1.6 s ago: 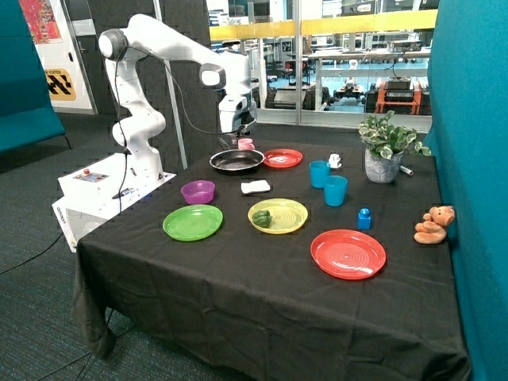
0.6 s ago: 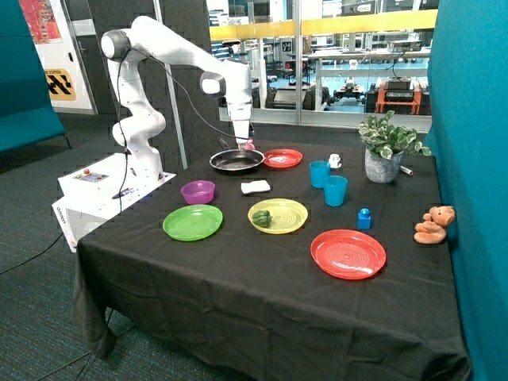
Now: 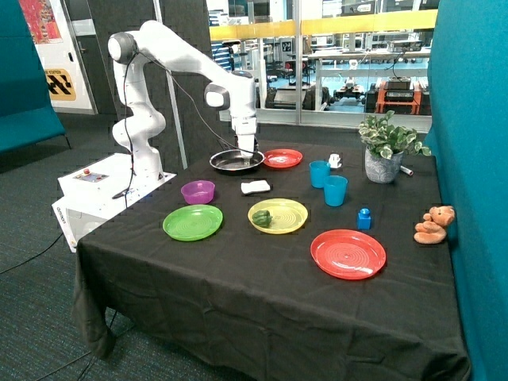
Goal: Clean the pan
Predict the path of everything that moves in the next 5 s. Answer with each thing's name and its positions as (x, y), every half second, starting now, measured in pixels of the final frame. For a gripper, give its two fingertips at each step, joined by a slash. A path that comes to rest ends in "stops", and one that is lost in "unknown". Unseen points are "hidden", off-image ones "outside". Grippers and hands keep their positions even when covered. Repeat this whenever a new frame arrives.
white folded cloth: (256, 187) (256, 187) (256, 187) (256, 187) (256, 187) (256, 187) (256, 187) (255, 187) (254, 187) (251, 182) (250, 171)
gripper: (247, 165)/(245, 157) (252, 172)/(251, 166) (255, 176)/(255, 174) (258, 177)/(256, 173) (256, 184)/(254, 175) (256, 188)/(254, 179) (258, 192)/(256, 183) (258, 192)/(258, 185) (257, 189)/(257, 189) (254, 185)/(254, 185) (254, 173)/(254, 173)

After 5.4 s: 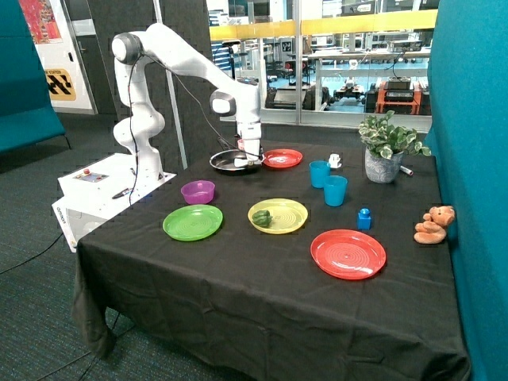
white folded cloth: (248, 162) (244, 154) (239, 149) (235, 146) (234, 147) (233, 148) (233, 153) (235, 157) stops
gripper: (251, 164)/(251, 164) (247, 156)/(247, 156) (242, 151)/(242, 151) (237, 147)/(237, 147) (236, 148)/(236, 148) (236, 150)/(235, 150) (236, 154)/(236, 154) (238, 158)/(238, 158) (237, 160)/(237, 160) stops

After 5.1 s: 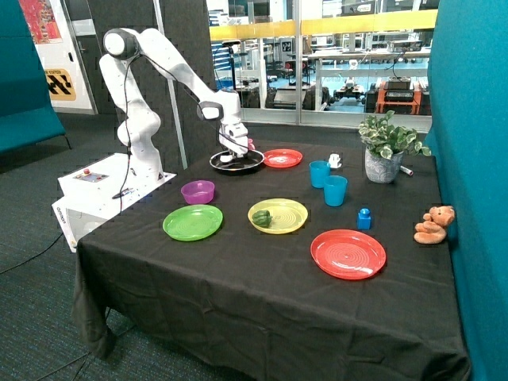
white folded cloth: (233, 157) (240, 157) (245, 158) (245, 163) (239, 165) (233, 165) (233, 161) (237, 158) (243, 157) stops
gripper: (234, 159)/(234, 159) (243, 157)/(243, 157) (249, 159)/(249, 159) (249, 165)/(249, 165) (241, 168)/(241, 168) (235, 166)/(235, 166) (236, 163)/(236, 163) (237, 160)/(237, 160) (247, 158)/(247, 158) (248, 160)/(247, 160) (248, 155)/(248, 155)

